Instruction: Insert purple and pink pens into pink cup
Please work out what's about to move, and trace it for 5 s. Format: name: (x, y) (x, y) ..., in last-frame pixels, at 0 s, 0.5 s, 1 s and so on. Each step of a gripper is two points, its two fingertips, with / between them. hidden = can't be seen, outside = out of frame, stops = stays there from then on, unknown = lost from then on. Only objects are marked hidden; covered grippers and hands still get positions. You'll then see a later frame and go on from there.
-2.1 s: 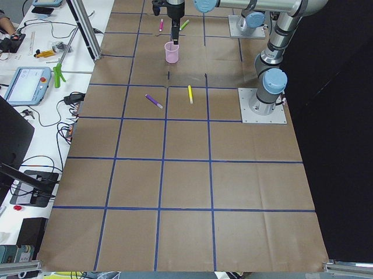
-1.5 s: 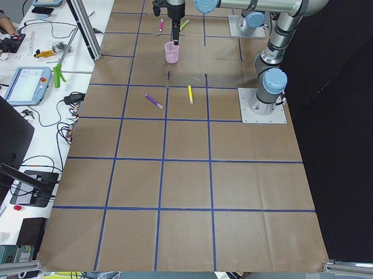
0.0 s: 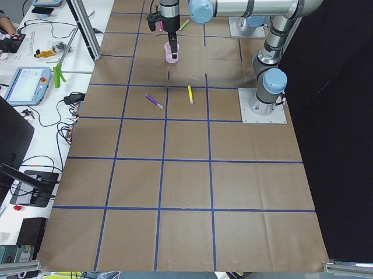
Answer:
robot's left gripper: (175, 58)/(173, 48) (171, 65)/(159, 57) (175, 65)/(158, 60) (176, 62)/(158, 63) (170, 67)/(155, 74) (165, 78)/(151, 85) (160, 84)/(147, 91) (158, 91)/(145, 97) (160, 95)/(147, 101) (162, 95)/(149, 102) (161, 97)/(151, 102)
robot's right gripper: outside outside (173, 13)/(161, 11) (170, 21)/(158, 20) (166, 25)/(155, 24) (165, 28)/(154, 27) (165, 29)/(155, 28) (165, 29)/(156, 28) stops

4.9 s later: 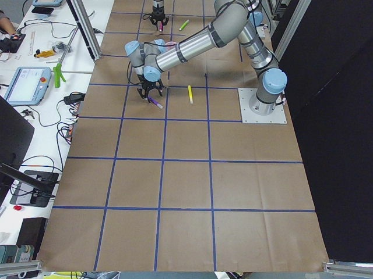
purple pen: (154, 101) (155, 101) (156, 101) (156, 101) (156, 101) (156, 101) (156, 101) (157, 95) (159, 85) (161, 75) (162, 65)
pink pen: (161, 25) (160, 25) (160, 25) (159, 18) (158, 11) (163, 20) (169, 28) hidden hidden hidden (171, 52)
robot's left gripper: (161, 96)/(150, 102) (159, 99)/(153, 102) (157, 100)/(155, 101) (157, 100)/(155, 101) (157, 100)/(155, 101) (157, 100)/(155, 102) (157, 100)/(155, 102) (157, 98)/(155, 99) (160, 88)/(158, 89) (163, 72)/(160, 73) (164, 62)/(161, 62)
robot's right gripper: (163, 30)/(158, 30) (161, 30)/(159, 30) (158, 26)/(156, 25) (154, 21)/(151, 21) (157, 18)/(155, 17) (165, 23)/(162, 22) (170, 32)/(168, 31) (172, 38)/(170, 37) (172, 41)/(169, 41) (172, 44)/(169, 43) (174, 45)/(167, 44)

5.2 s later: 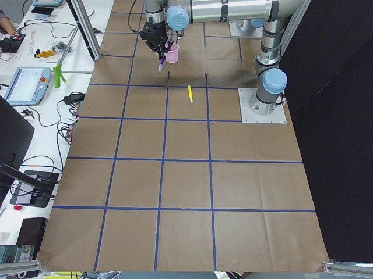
purple pen: (162, 61) (163, 55) (164, 49) (161, 40) (158, 31) (160, 29) (166, 35) (172, 40) (173, 45) (173, 49) (173, 50)
robot's left gripper: (164, 60)/(161, 60) (165, 54)/(162, 54) (166, 48)/(163, 48) (164, 42)/(161, 41) (160, 26)/(157, 26) (159, 22)/(156, 23) (166, 30)/(163, 30) (172, 34)/(170, 34) (176, 40)/(174, 41) (177, 44)/(174, 44) (177, 44)/(165, 44)
robot's right gripper: (175, 44)/(165, 42) (173, 33)/(159, 30) (177, 8)/(166, 4) outside outside outside stops

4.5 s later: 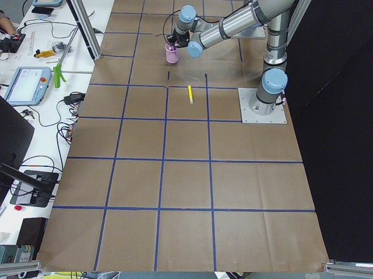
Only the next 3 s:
robot's left gripper: (177, 44)/(174, 44) (177, 44)/(165, 44) (176, 52)/(163, 47) (180, 59)/(167, 49) (178, 58)/(170, 46) (175, 55)/(173, 44) (176, 47)/(176, 36)

